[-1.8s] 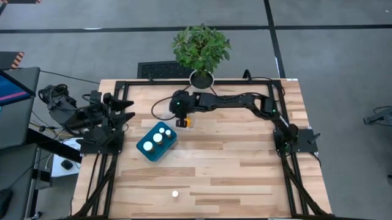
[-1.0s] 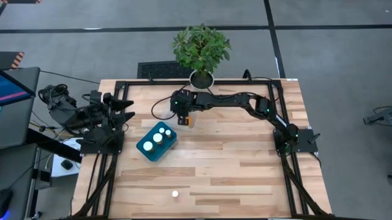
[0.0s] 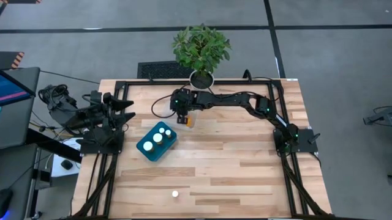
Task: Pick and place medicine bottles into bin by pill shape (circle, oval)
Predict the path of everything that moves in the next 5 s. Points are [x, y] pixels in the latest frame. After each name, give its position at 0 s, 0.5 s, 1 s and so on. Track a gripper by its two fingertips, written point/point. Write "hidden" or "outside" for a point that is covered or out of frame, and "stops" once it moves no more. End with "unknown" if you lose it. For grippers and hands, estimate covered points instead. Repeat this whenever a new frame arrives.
robot's left gripper: [134, 103]/[136, 114] [134, 103]/[136, 114] [134, 103]/[136, 114] [134, 103]/[136, 114] [134, 103]/[136, 114] [134, 103]/[136, 114] [134, 103]/[136, 114] [136, 107]/[136, 119] [137, 111]/[136, 124] stops
robot's right gripper: [176, 110]/[177, 105] [176, 110]/[176, 105] [176, 109]/[176, 105] [176, 110]/[176, 105] [175, 112]/[176, 107] [176, 111]/[176, 105] [172, 108]/[174, 98] [173, 150]/[171, 139] [169, 192]/[165, 180] [172, 201]/[168, 190] [175, 204]/[171, 193]

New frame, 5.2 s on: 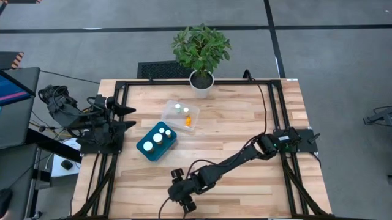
robot's right gripper: [175, 202]/[172, 191] [181, 203]/[183, 192] [178, 200]/[182, 190] [177, 198]/[182, 188] [183, 200]/[187, 190] [182, 196]/[186, 186] [179, 197]/[184, 187] [183, 193]/[187, 185] [198, 185]/[200, 175] [216, 195]/[209, 185] [214, 200]/[205, 192]

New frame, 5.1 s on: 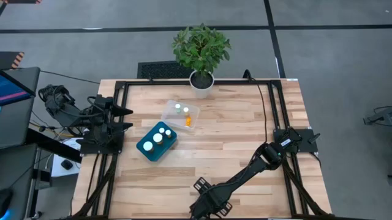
pink medicine bottle with white cap: hidden hidden hidden hidden hidden hidden [168, 120] [169, 125] [169, 129] [169, 131] [168, 134]
robot's left gripper: [134, 113]/[134, 125] [133, 110]/[134, 122] [133, 108]/[134, 119] [133, 108]/[134, 119] [134, 111]/[134, 122] [134, 111]/[134, 122] [143, 119]/[142, 132] [160, 131]/[157, 145] [171, 130]/[168, 144] stops
robot's right gripper: [216, 200]/[207, 192] [224, 202]/[215, 194] [222, 206]/[213, 198] [217, 204]/[210, 196] [213, 202]/[210, 198] [171, 162]/[171, 156] [164, 122]/[165, 116] [166, 122]/[167, 116] [166, 130]/[167, 124] [166, 134]/[166, 127] [165, 135]/[166, 129]

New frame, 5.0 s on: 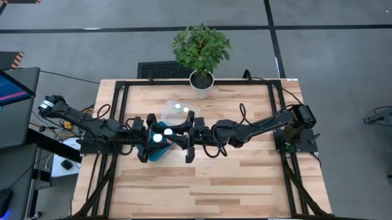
pink medicine bottle with white cap: [168, 134] [168, 134] [168, 134] [168, 134] [170, 137] [171, 140] [172, 144] stops
robot's left gripper: [172, 131]/[170, 144] [172, 133]/[170, 143] [172, 135]/[170, 142] [171, 138]/[170, 142] [171, 138]/[170, 142] [172, 140]/[172, 144] [172, 146]/[171, 150] [170, 148]/[170, 152] [170, 148]/[169, 152] [170, 147]/[169, 152] [170, 144]/[169, 152]
robot's right gripper: [165, 135]/[166, 129] [165, 135]/[166, 129] [165, 135]/[166, 129] [165, 135]/[166, 129] [164, 139]/[166, 129] [179, 139]/[180, 127] [180, 148]/[181, 134] [171, 152]/[170, 137] [172, 153]/[170, 140] [171, 147]/[170, 142] [172, 142]/[172, 137]

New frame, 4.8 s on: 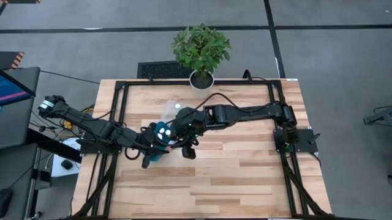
pink medicine bottle with white cap: [170, 145] hidden hidden hidden hidden [181, 119] stops
robot's left gripper: [170, 147]/[169, 152] [162, 136]/[160, 145] [131, 103]/[128, 113] [124, 97]/[121, 105] [124, 97]/[121, 106] [123, 95]/[121, 102] [123, 91]/[124, 98] [131, 107]/[129, 117] [142, 122]/[139, 132] [145, 130]/[140, 140] [150, 136]/[146, 145]
robot's right gripper: [171, 147]/[170, 142] [183, 119]/[183, 114] [177, 114]/[178, 110] [178, 121]/[180, 117] [178, 123]/[180, 115] [174, 112]/[177, 102] [227, 95]/[227, 81] [272, 102]/[272, 90] [257, 116]/[256, 108] [248, 129]/[246, 120] [245, 133]/[244, 124]

